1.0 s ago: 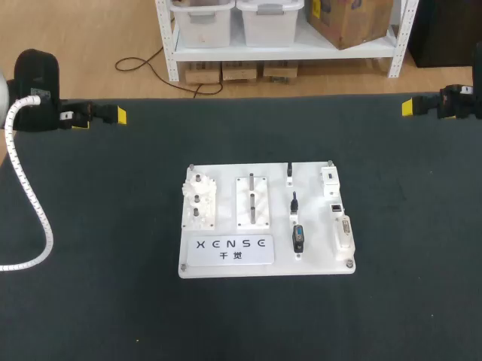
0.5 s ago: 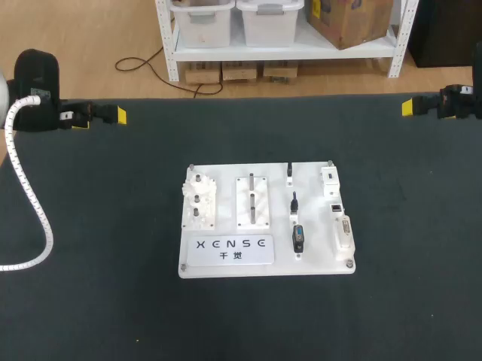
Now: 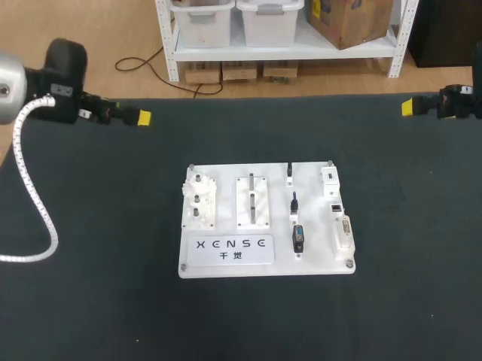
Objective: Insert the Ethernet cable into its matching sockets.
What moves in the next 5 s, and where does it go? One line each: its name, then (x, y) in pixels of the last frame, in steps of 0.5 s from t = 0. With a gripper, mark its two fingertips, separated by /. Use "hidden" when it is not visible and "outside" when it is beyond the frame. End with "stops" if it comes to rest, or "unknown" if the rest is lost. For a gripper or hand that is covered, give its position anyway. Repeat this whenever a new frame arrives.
robot's left gripper: (115, 109)/(145, 119) (158, 124)/(170, 150) (179, 154)/(181, 185) (195, 174)/(199, 211) (213, 177)/(216, 212) stops
robot's right gripper: (405, 112)/(438, 114) (405, 112)/(438, 114) (405, 112)/(438, 114) (405, 112)/(438, 114) (405, 112)/(438, 114) (397, 111)/(430, 112) (326, 139)/(365, 138) (285, 181)/(329, 178) (279, 201)/(325, 193) (278, 205)/(318, 199) (292, 203)/(299, 202)

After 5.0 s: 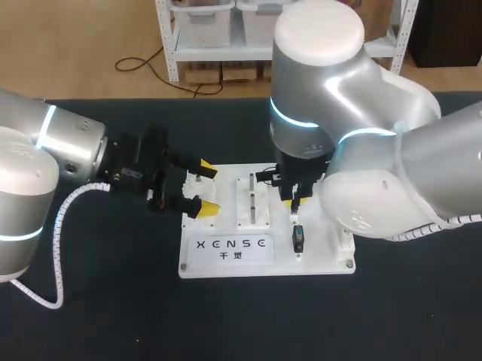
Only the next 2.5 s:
black Ethernet plug: (295, 203) (299, 192) (332, 189) (334, 192) (336, 195) (337, 196)
robot's right gripper: (292, 203)/(299, 202) (295, 192)/(302, 192) (329, 190)/(335, 189) (334, 194)/(340, 193) stops

